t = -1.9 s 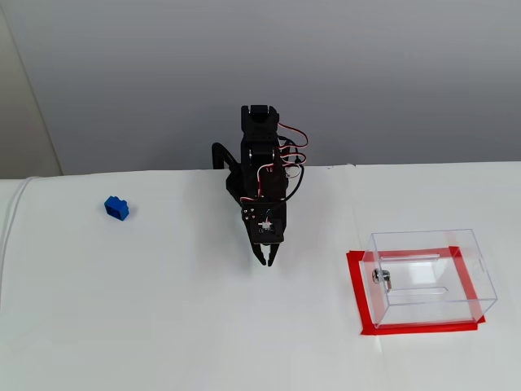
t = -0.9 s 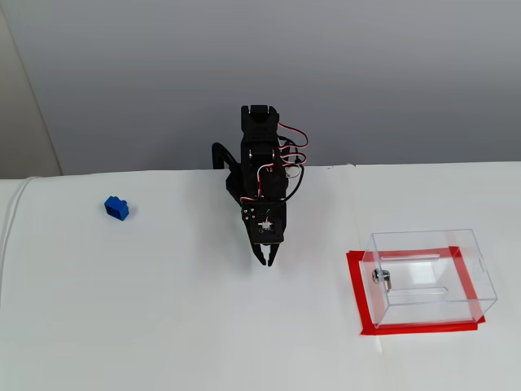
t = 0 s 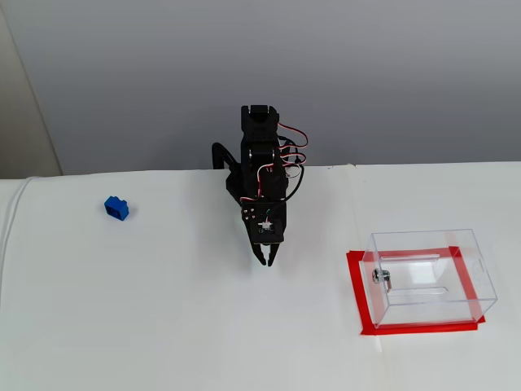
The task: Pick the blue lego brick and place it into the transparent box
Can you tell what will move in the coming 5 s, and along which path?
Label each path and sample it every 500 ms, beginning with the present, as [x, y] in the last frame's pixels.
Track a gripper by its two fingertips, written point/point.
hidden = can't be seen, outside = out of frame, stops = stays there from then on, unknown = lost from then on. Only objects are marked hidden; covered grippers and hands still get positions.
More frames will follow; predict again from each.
black robot gripper: [265, 265]/[269, 266] [265, 265]/[269, 266] [265, 265]/[269, 266] [265, 265]/[269, 266] [265, 265]/[269, 266] [265, 265]/[269, 266] [271, 262]/[276, 263] [280, 261]/[285, 262] [265, 272]/[270, 273] [203, 261]/[207, 265] [155, 236]/[158, 240]

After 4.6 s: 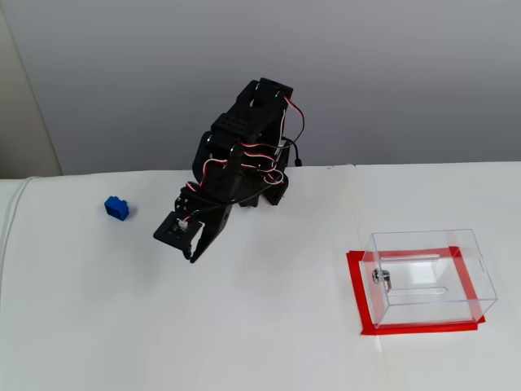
black robot gripper: [188, 258]/[192, 262] [147, 231]/[150, 235] [130, 210]/[131, 213] [107, 204]/[107, 208] [95, 202]/[93, 208] [100, 203]/[97, 214] [106, 202]/[102, 216] [111, 202]/[106, 217] [114, 202]/[109, 216] [118, 203]/[115, 219] [117, 205]/[113, 221]

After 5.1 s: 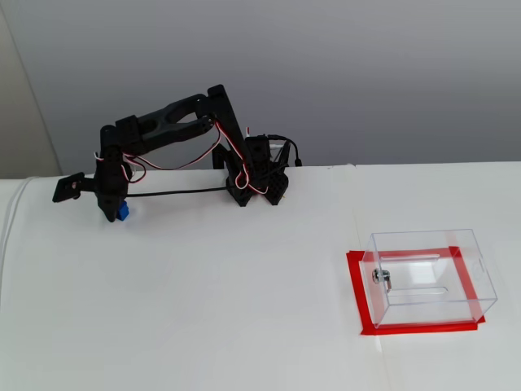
blue lego brick: [116, 208] [116, 208] [116, 211] [113, 213] [105, 215] [98, 217] [85, 188] [111, 187] [162, 197] [269, 220] [360, 227]
black robot gripper: [116, 205]/[112, 222] [117, 209]/[112, 224] [117, 211]/[113, 225] [114, 212]/[110, 225] [106, 212]/[104, 225] [99, 212]/[97, 224] [86, 184]/[84, 195] [109, 180]/[113, 193] [156, 190]/[167, 201] [257, 220]/[279, 218] [347, 232]/[367, 220]

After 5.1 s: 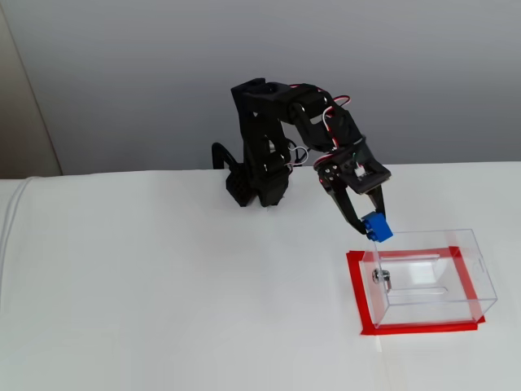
blue lego brick: [377, 227] [413, 241] [430, 247] [428, 258] [417, 300] [414, 309] stops
black robot gripper: [364, 233]/[383, 220] [404, 249]/[418, 234] [422, 256]/[435, 240] [421, 259]/[434, 243] [420, 259]/[434, 243] [423, 251]/[429, 246] [383, 246]/[389, 245] [311, 243]/[317, 243] [276, 249]/[282, 249] [264, 260]/[271, 261] [263, 262]/[269, 263]

